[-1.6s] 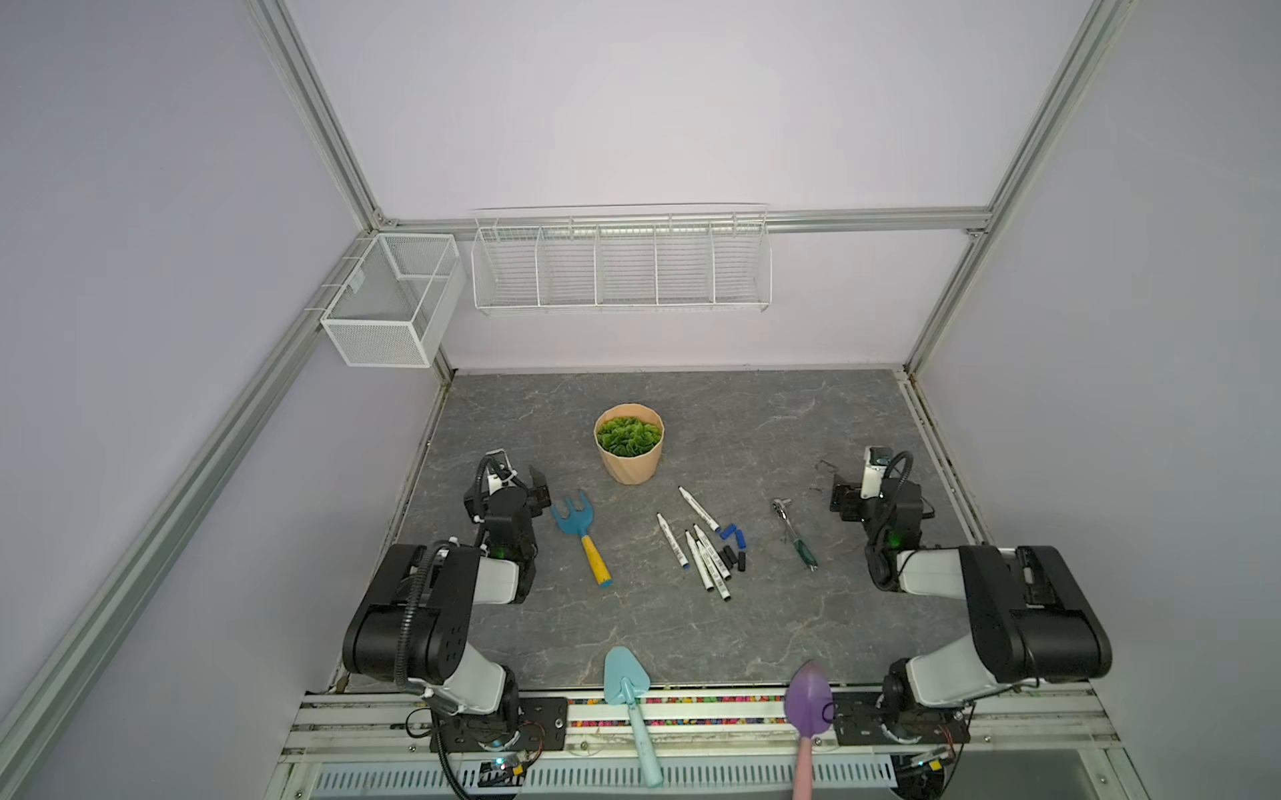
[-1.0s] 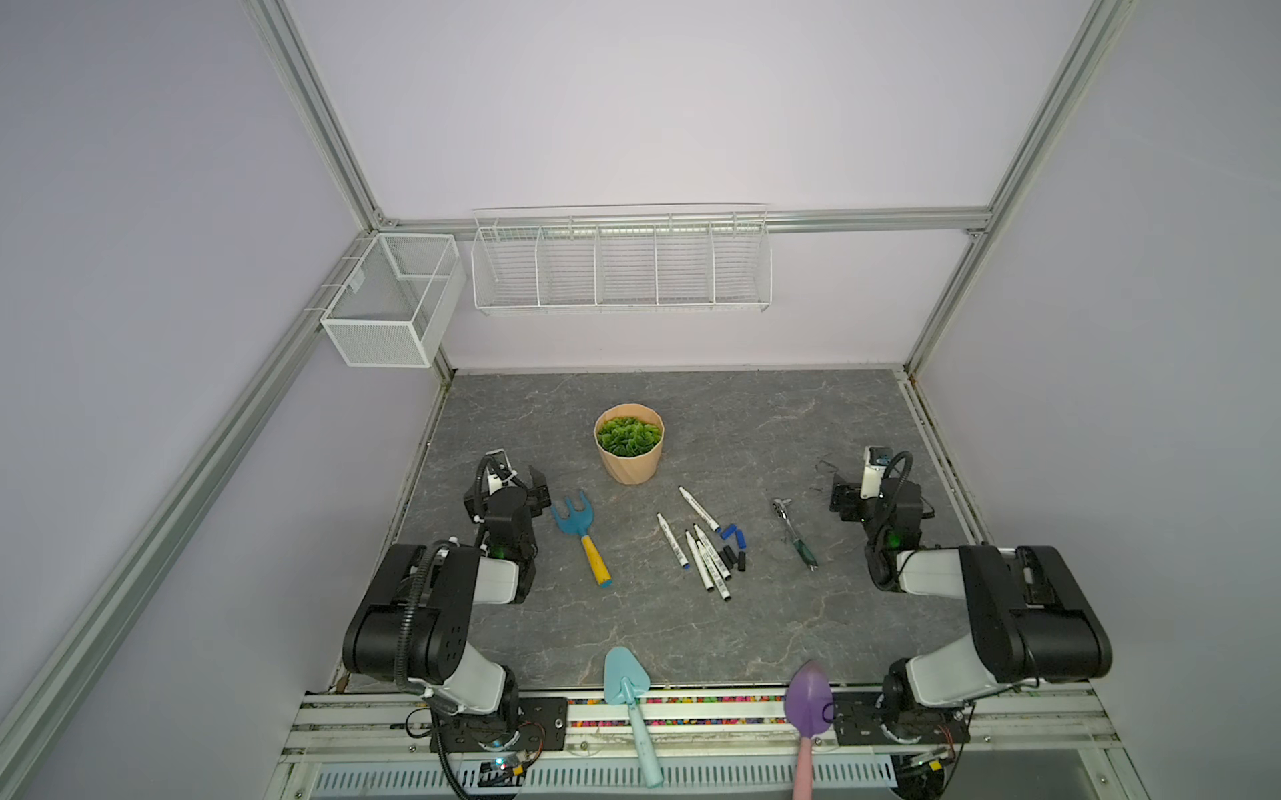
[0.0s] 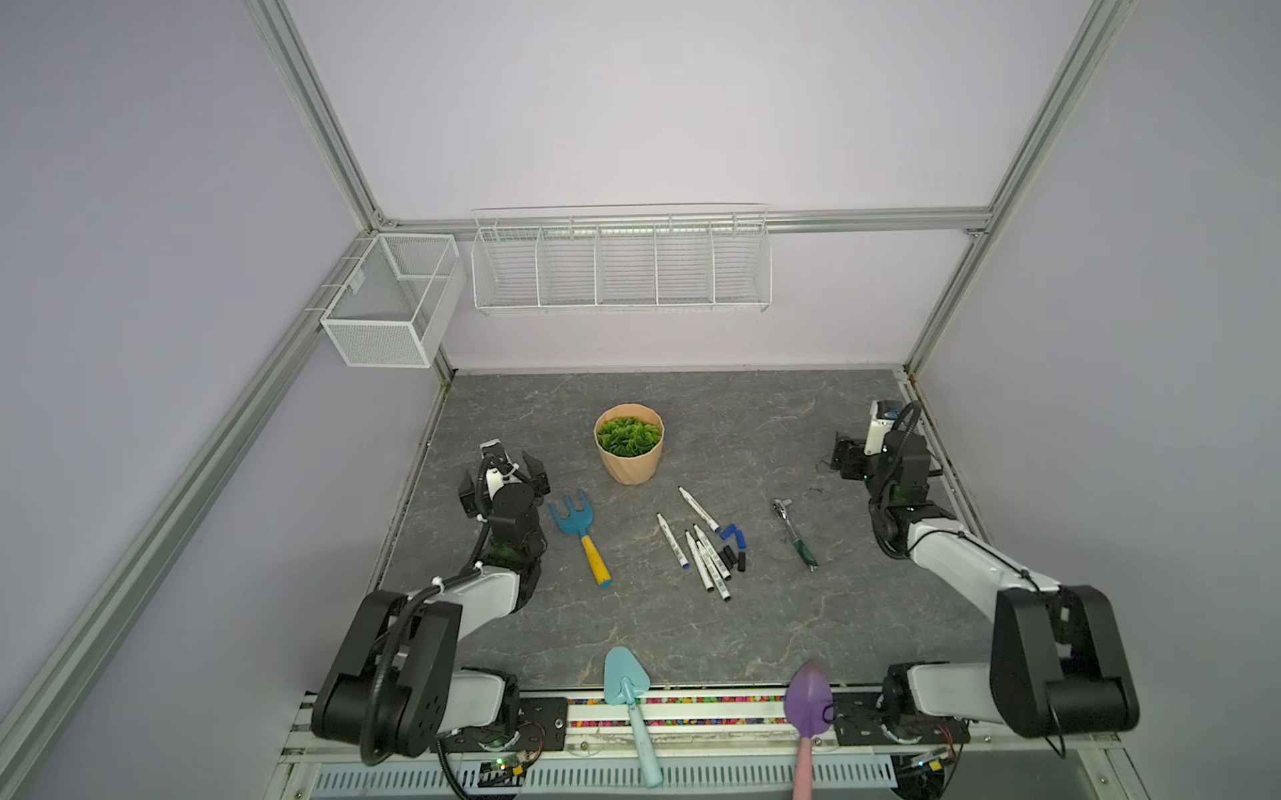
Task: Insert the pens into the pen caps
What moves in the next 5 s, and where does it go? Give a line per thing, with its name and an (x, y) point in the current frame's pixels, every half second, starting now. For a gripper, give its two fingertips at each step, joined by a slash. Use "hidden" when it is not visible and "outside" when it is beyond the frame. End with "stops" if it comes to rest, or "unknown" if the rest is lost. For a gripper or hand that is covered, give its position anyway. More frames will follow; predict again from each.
white marker pen: (673, 540) (673, 540) (673, 540) (669, 541) (654, 548) (666, 541) (694, 491) (693, 492) (694, 487) (699, 478) (695, 469)
left gripper: (468, 474)/(528, 456) (570, 518)/(600, 494) (654, 552)/(663, 526) (665, 546)/(681, 538) (649, 549)/(662, 549) (660, 542)/(673, 542) (689, 490)/(701, 492) (688, 482)/(702, 484) (689, 480)/(706, 482) stops
right gripper: (837, 440)/(883, 438) (814, 453)/(838, 439) (797, 465)/(803, 440) (797, 468)/(803, 442) (801, 469)/(807, 443) (795, 471)/(795, 444) (733, 487)/(712, 461) (711, 476)/(695, 458) (702, 470)/(692, 457) (708, 466)/(698, 453) (723, 469)/(707, 450)

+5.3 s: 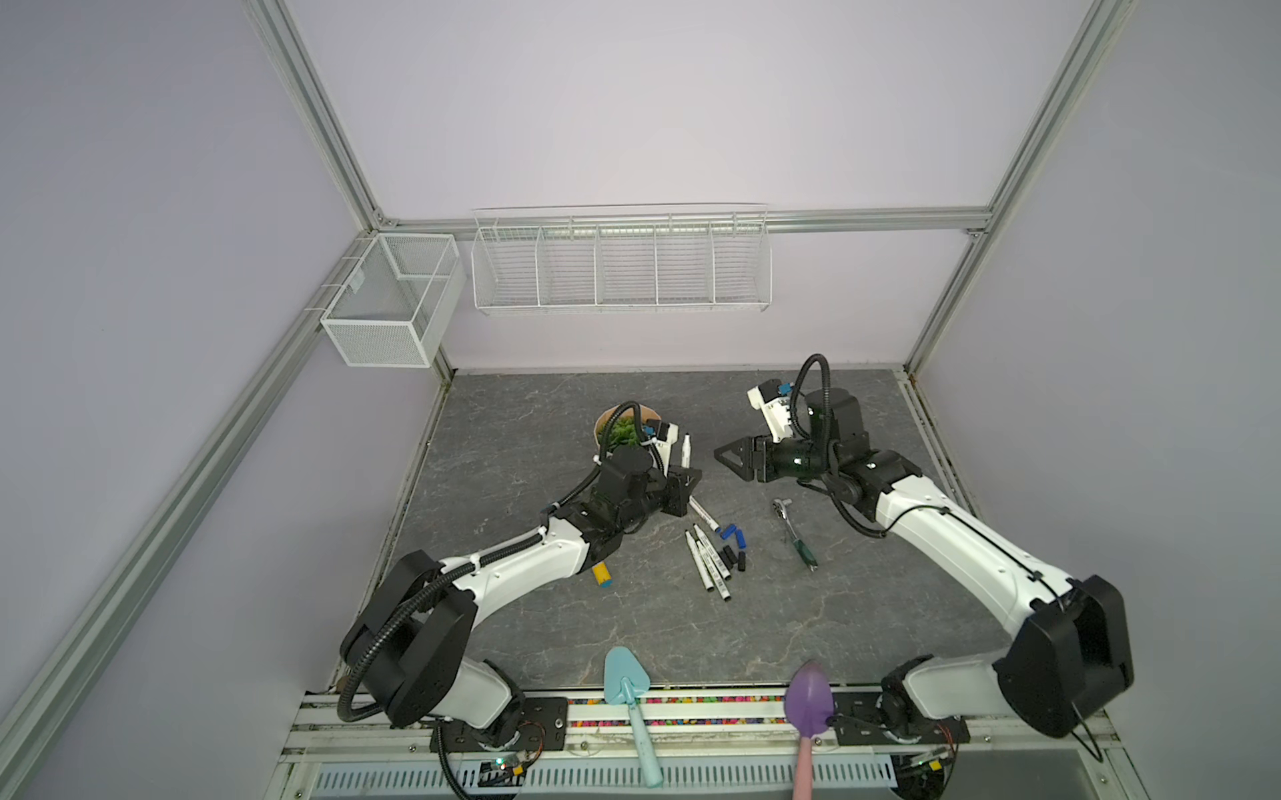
white marker pen: (685, 464) (667, 468) (659, 472) (660, 474) (662, 476) (679, 489) (702, 494) (710, 492) (712, 491) (716, 487) (720, 476)
blue pen cap: (741, 538) (741, 538) hidden hidden hidden hidden (731, 450) (724, 452) (721, 455) (724, 456) (732, 446)
left gripper: (679, 472)/(699, 474) (661, 478)/(680, 478) (654, 482)/(673, 482) (654, 484)/(673, 484) (656, 486)/(674, 486) (672, 496)/(691, 499) (696, 500)/(715, 505) (704, 498)/(724, 504) (706, 497)/(727, 503) (710, 491)/(732, 496) (714, 476)/(738, 479)
right gripper: (739, 476)/(715, 452) (744, 525)/(730, 501) (741, 546)/(731, 523) (735, 541)/(724, 526) (733, 537)/(724, 528) (757, 512)/(750, 499) (739, 460)/(731, 446) (728, 450)/(720, 436) (725, 453)/(717, 441) (729, 454)/(721, 441) (741, 445)/(731, 431)

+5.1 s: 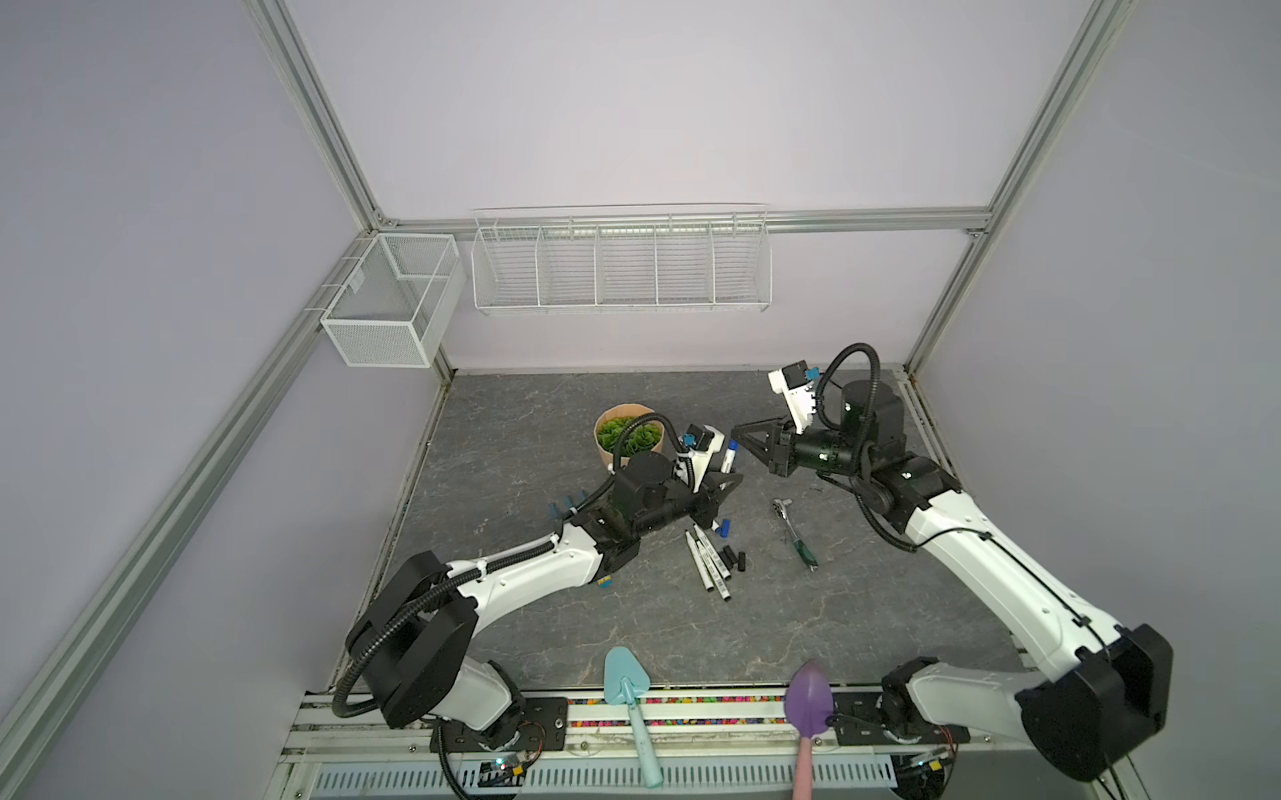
white marker pen: (721, 474) (713, 470) (707, 462) (712, 467) (713, 470) (713, 450) (713, 442) (713, 447) (712, 451) (714, 450) (726, 440)
blue pen cap: (733, 444) (727, 444) (717, 434) (723, 439) (725, 440) (725, 423) (726, 415) (725, 419) (725, 425) (729, 428) (737, 415)
left gripper: (715, 474)/(739, 476) (709, 468)/(731, 472) (703, 462)/(725, 462) (708, 465)/(731, 465) (709, 466)/(734, 466) (707, 452)/(729, 452) (706, 445)/(728, 445) (705, 453)/(725, 454) (704, 460)/(721, 463) (706, 460)/(722, 466) (718, 449)/(732, 453)
right gripper: (743, 444)/(733, 430) (737, 446)/(729, 434) (741, 434)/(755, 416) (724, 441)/(713, 421) (721, 440)/(705, 420) (721, 423)/(705, 406) (723, 415)/(709, 397) (725, 423)/(711, 405) (727, 431)/(715, 413) (731, 433)/(722, 417) (739, 425)/(733, 407)

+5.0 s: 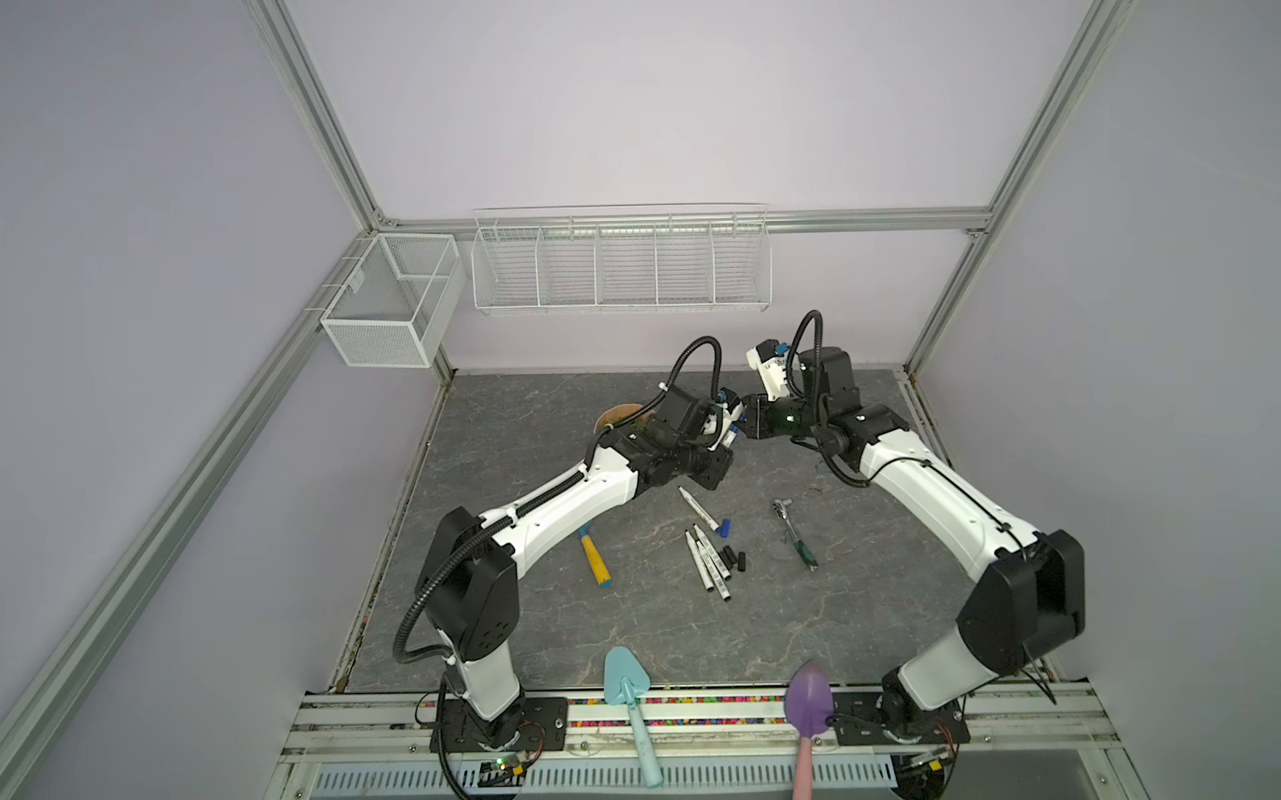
white marker pen: (725, 440) (745, 433) (755, 436) (752, 445) (744, 449) (738, 449) (712, 429) (733, 432) hidden hidden hidden
left gripper: (717, 450)/(731, 454) (737, 434)/(751, 434) (748, 435)/(762, 430) (746, 444)/(760, 439) (742, 441)/(755, 445) (737, 440)/(750, 447) (706, 426)/(723, 424) (728, 433)/(742, 431) (729, 453)/(744, 450) (722, 451)/(738, 447) (711, 469)/(730, 462)
right gripper: (739, 426)/(733, 408) (747, 411)/(739, 390) (749, 408)/(739, 388) (750, 415)/(738, 397) (753, 422)/(740, 407) (753, 430)/(739, 418) (746, 439)/(736, 429) (778, 435)/(770, 426) (777, 451)/(769, 443) (776, 459)/(768, 451) (771, 468)/(763, 460)

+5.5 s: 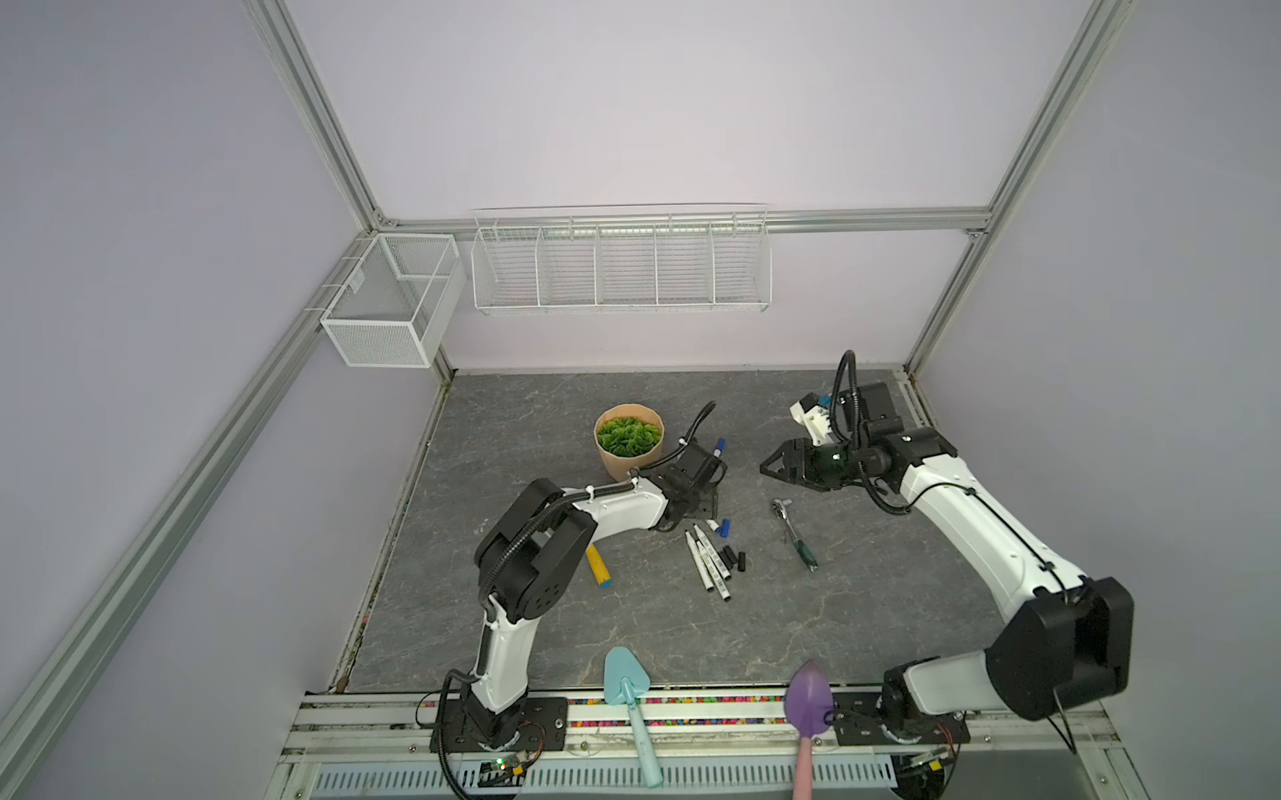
white marker pen: (699, 508) (700, 508) (701, 507) (699, 504) (696, 497) (692, 493) (686, 498) (713, 479) (730, 472) stops
left gripper: (701, 486)/(723, 476) (694, 500)/(718, 492) (691, 507)/(713, 502) (692, 503)/(709, 500) (689, 496)/(703, 496) (684, 496)/(698, 496) (678, 503)/(692, 505) (705, 476)/(719, 478) (722, 463)/(736, 467) (727, 462)/(741, 466) (733, 464)/(751, 472)
right gripper: (767, 476)/(759, 468) (768, 477)/(760, 469) (769, 479)/(761, 471) (771, 481)/(763, 473) (771, 482)/(763, 474) (772, 480)/(764, 472) (773, 480)/(765, 472) (755, 459)/(747, 450) (738, 456)/(730, 446) stops

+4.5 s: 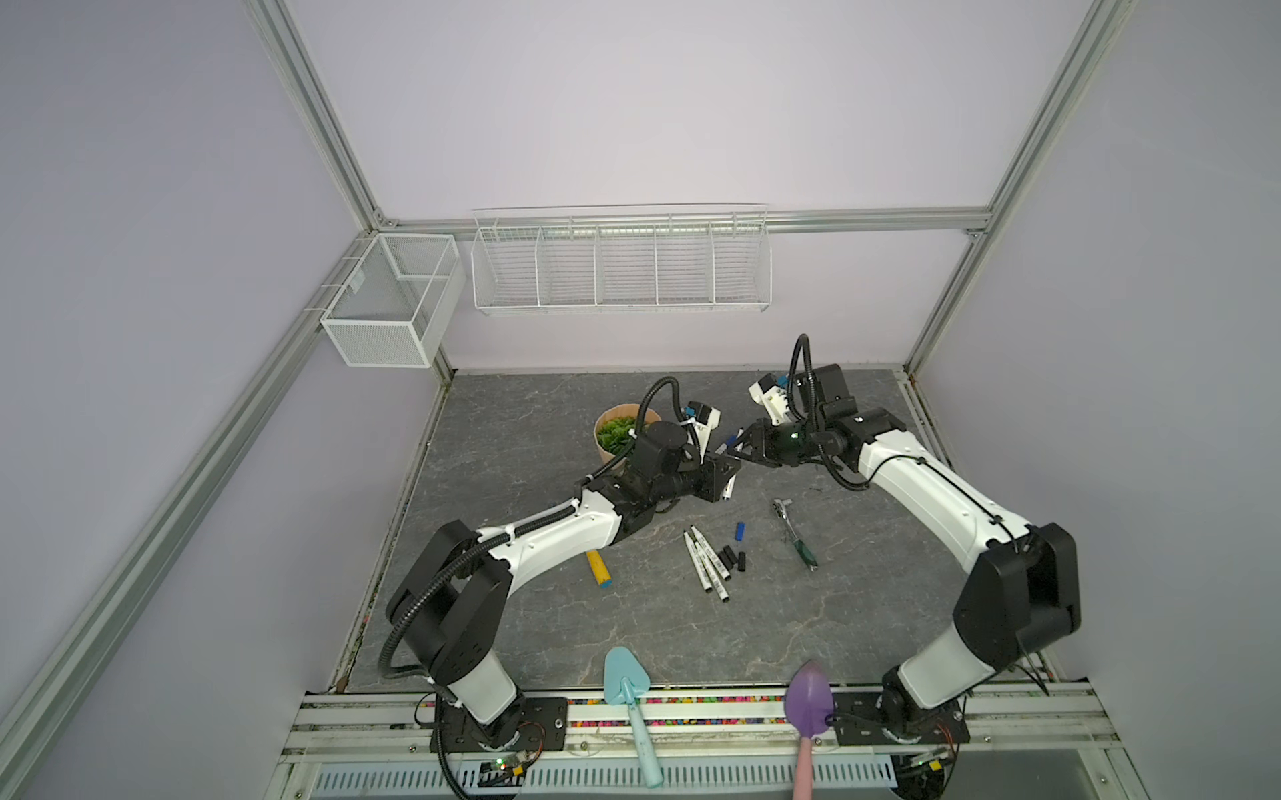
white marker pen: (733, 472) (731, 474) (708, 462) (685, 450) (681, 452) stops
left gripper: (727, 462)/(741, 466) (733, 464)/(751, 472) (707, 463)/(724, 467) (680, 462)/(696, 462) (677, 464)/(693, 464) stops
right gripper: (733, 456)/(725, 446) (735, 454)/(727, 444) (740, 491)/(732, 482) (745, 528)/(737, 520) (740, 533)/(730, 525) (729, 541)/(716, 529) (727, 552)/(711, 537) (737, 552)/(720, 535) (739, 535)/(722, 518) stops

